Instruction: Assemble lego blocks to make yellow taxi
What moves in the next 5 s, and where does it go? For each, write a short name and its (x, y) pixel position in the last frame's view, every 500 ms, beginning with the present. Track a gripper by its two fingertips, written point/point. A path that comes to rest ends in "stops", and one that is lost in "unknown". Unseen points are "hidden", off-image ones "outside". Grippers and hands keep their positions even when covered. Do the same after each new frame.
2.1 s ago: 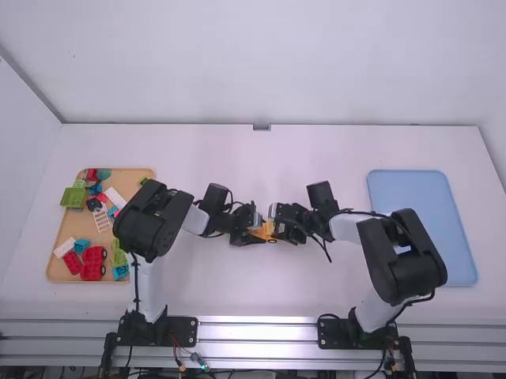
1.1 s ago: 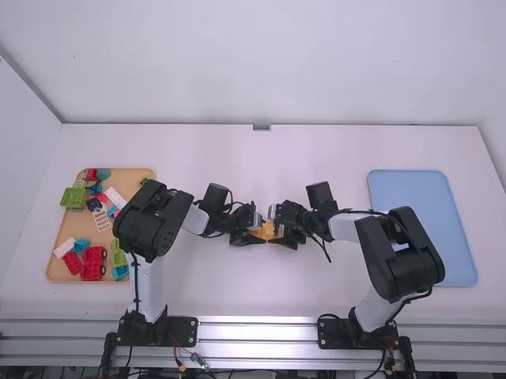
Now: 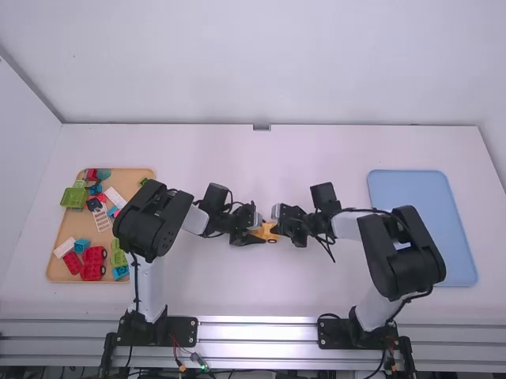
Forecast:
robot's left gripper: (265, 224)/(265, 240) (264, 223)/(264, 239) (264, 224)/(264, 240) (265, 219)/(264, 247) (247, 217)/(251, 244) (193, 198)/(211, 221) (116, 226)/(148, 219) (114, 222)/(137, 223) (119, 217)/(133, 224) (122, 223)/(131, 230) (123, 223)/(132, 230)
robot's right gripper: (271, 231)/(271, 231) (271, 230)/(271, 230) (272, 229)/(274, 217) (282, 206)/(296, 177) (282, 206)/(296, 178) (282, 206)/(296, 177) (280, 198)/(295, 169) (281, 190)/(298, 161) (284, 183)/(304, 156) stops

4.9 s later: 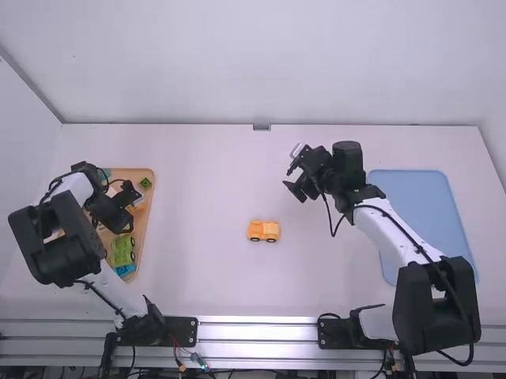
pale yellow lego brick: (125, 229) hidden hidden hidden hidden hidden hidden (228, 228) (225, 228) stops
robot's left gripper: (123, 223)/(132, 231) (125, 226)/(134, 234) (125, 226)/(134, 234) (126, 227)/(131, 230) (157, 200)/(161, 205) (221, 213)/(221, 220) (227, 224)/(226, 231) (226, 226)/(226, 233) (230, 214)/(226, 243) (229, 209)/(227, 239) (224, 211)/(225, 241)
robot's right gripper: (285, 181)/(304, 155) (288, 181)/(308, 155) (288, 181)/(308, 155) (287, 181)/(308, 155) (286, 183)/(306, 156) (285, 191)/(303, 165) (285, 191)/(303, 165) (285, 191)/(303, 165) (285, 191)/(303, 166) (285, 193)/(303, 167) (283, 195)/(300, 168)

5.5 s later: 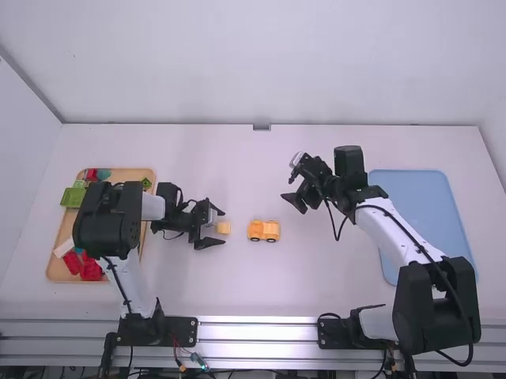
pale yellow lego brick: (223, 228) (223, 228) (223, 228) (227, 225) (241, 223) (252, 223) (253, 224) (254, 225) (256, 227) stops
robot's left gripper: (226, 215)/(225, 242) (226, 223)/(226, 236) (226, 225)/(225, 233) (228, 220)/(228, 228) (246, 216)/(245, 225) (253, 220)/(252, 228) (253, 220)/(253, 228) (258, 223)/(257, 231) (258, 224)/(258, 232) (259, 225)/(258, 233) (257, 221)/(256, 243)
robot's right gripper: (282, 195)/(299, 168) (282, 195)/(299, 168) (282, 195)/(299, 168) (276, 217)/(283, 186) (269, 238)/(272, 208) (263, 246)/(266, 217) (264, 243)/(267, 220) (265, 240)/(267, 222) (265, 242)/(267, 224) stops

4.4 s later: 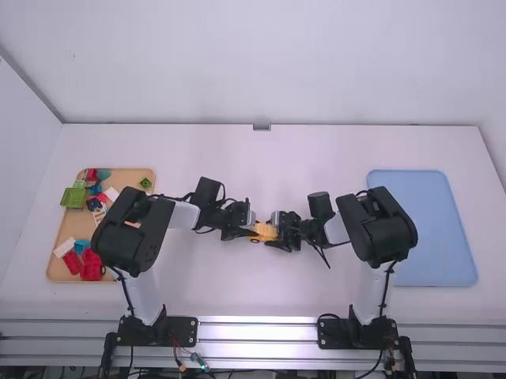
robot's left gripper: (259, 225)/(258, 233) (259, 218)/(257, 241) (258, 221)/(258, 221) (260, 228)/(260, 228) (259, 230)/(259, 230) (242, 197)/(244, 216) (204, 164)/(220, 188) (187, 163)/(208, 179) (131, 199)/(161, 190) (110, 198)/(142, 192) (122, 200)/(140, 208)
robot's right gripper: (266, 243)/(267, 224) (266, 245)/(266, 226) (266, 245)/(266, 226) (266, 245)/(266, 226) (265, 246)/(266, 228) (267, 242)/(268, 224) (268, 243)/(270, 217) (283, 243)/(288, 214) (288, 219)/(296, 187) (284, 217)/(293, 185) (284, 216)/(294, 184)

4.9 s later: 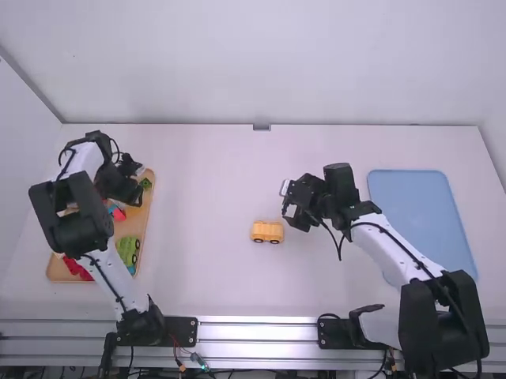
orange-yellow roof brick: (134, 208) (134, 208) (134, 208) hidden hidden (217, 216) (223, 222) (228, 227) stops
robot's left gripper: (119, 198)/(140, 205) (129, 204)/(140, 213) (133, 210)/(140, 217) (133, 212)/(137, 216) (134, 204)/(139, 208) (182, 199)/(184, 206) (223, 218)/(222, 225) (227, 223)/(226, 230) (229, 214)/(226, 242) (226, 203)/(223, 232) (232, 211)/(231, 237)
robot's right gripper: (284, 216)/(294, 184) (284, 213)/(295, 181) (284, 213)/(295, 182) (284, 213)/(295, 182) (284, 214)/(296, 183) (284, 214)/(296, 183) (290, 212)/(305, 183) (290, 213)/(304, 184) (290, 213)/(304, 184) (289, 214)/(303, 185) (287, 215)/(300, 186)

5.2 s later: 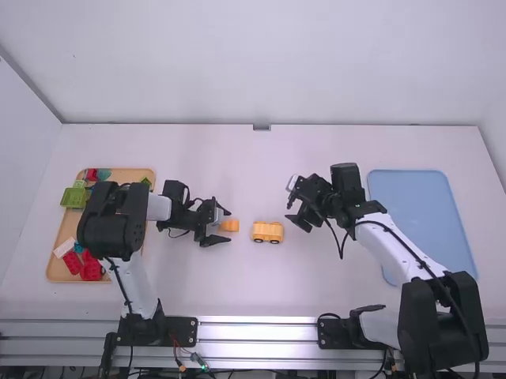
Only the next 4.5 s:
orange-yellow roof brick: (229, 226) (229, 226) (229, 226) (229, 226) (229, 227) (230, 227) (236, 224) (245, 225) (254, 225) (262, 225)
robot's left gripper: (231, 215)/(231, 239) (232, 218)/(232, 237) (231, 220)/(231, 234) (231, 222)/(231, 234) (231, 224)/(231, 232) (230, 225)/(229, 233) (238, 221)/(237, 229) (248, 221)/(247, 229) (256, 217)/(255, 225) (264, 219)/(264, 228)
robot's right gripper: (287, 215)/(300, 186) (283, 220)/(294, 189) (273, 238)/(277, 205) (270, 246)/(274, 216) (268, 244)/(272, 215) (268, 244)/(272, 215) (264, 244)/(266, 216) (265, 242)/(265, 221) stops

